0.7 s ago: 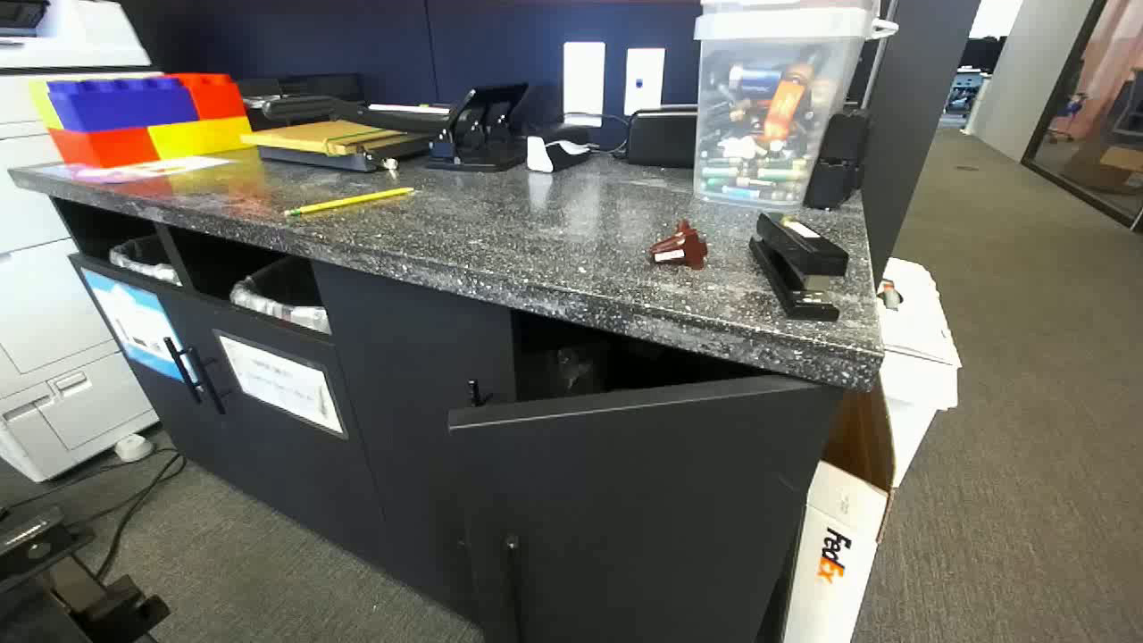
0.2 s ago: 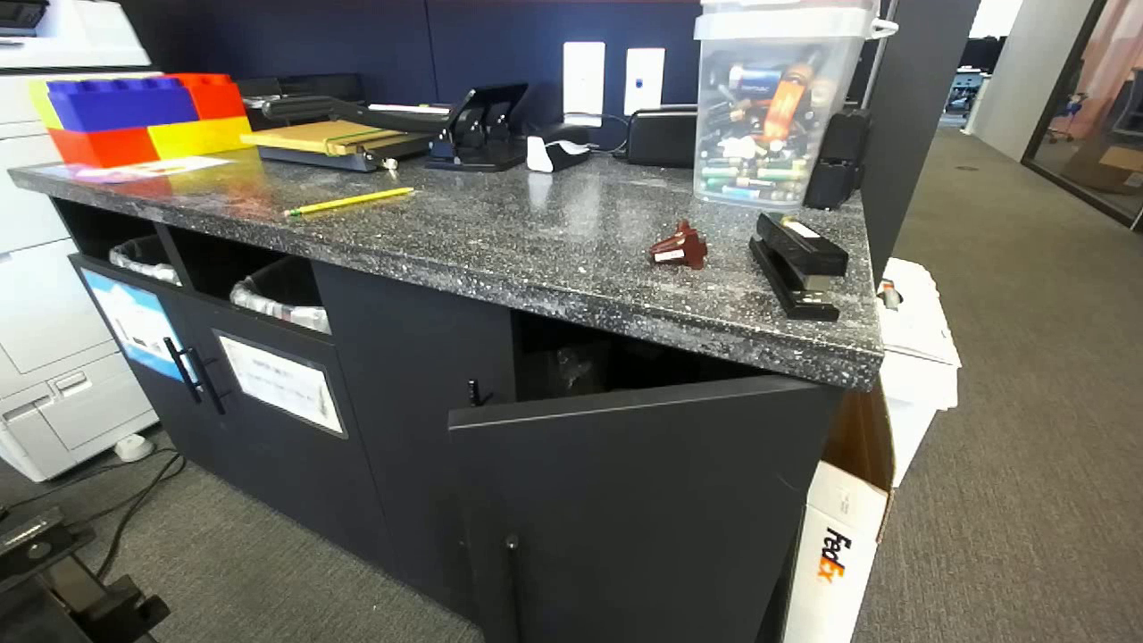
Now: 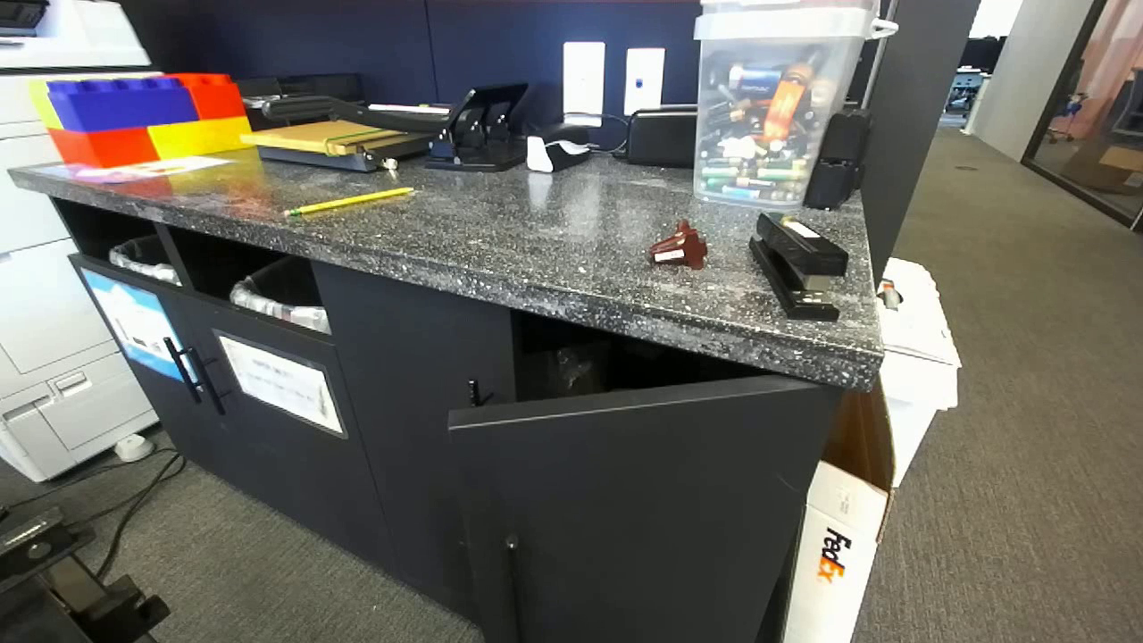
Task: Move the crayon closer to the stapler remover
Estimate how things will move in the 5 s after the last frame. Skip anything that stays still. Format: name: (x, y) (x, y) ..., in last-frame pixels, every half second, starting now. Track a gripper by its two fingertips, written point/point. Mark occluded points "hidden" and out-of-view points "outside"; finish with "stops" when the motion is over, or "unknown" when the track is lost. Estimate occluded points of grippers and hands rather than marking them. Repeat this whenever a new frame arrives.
robot gripper: outside outside outside outside outside (129, 88)/(135, 69) (268, 177)/(270, 151) (316, 215)/(314, 185) (329, 219)/(326, 197) (325, 214)/(323, 205) (333, 204)/(331, 196)

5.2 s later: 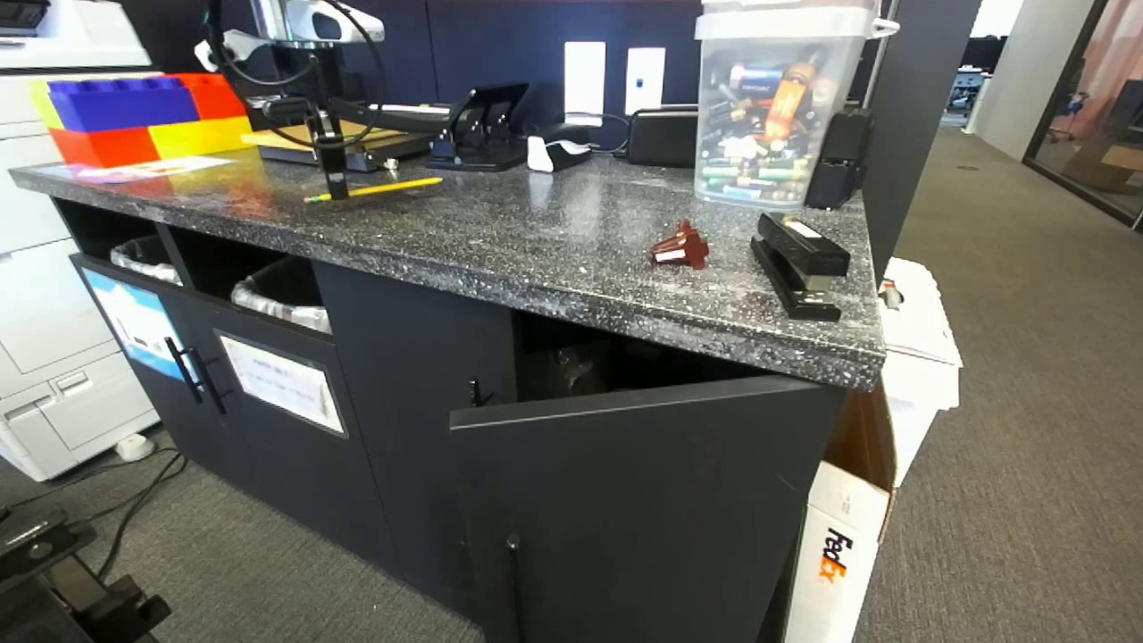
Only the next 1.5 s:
yellow pencil: (373, 189) (448, 205) (523, 220) (573, 230)
robot gripper: (339, 198)/(338, 191) (412, 213)/(411, 205) (485, 228)/(485, 219) (534, 238)/(534, 229)

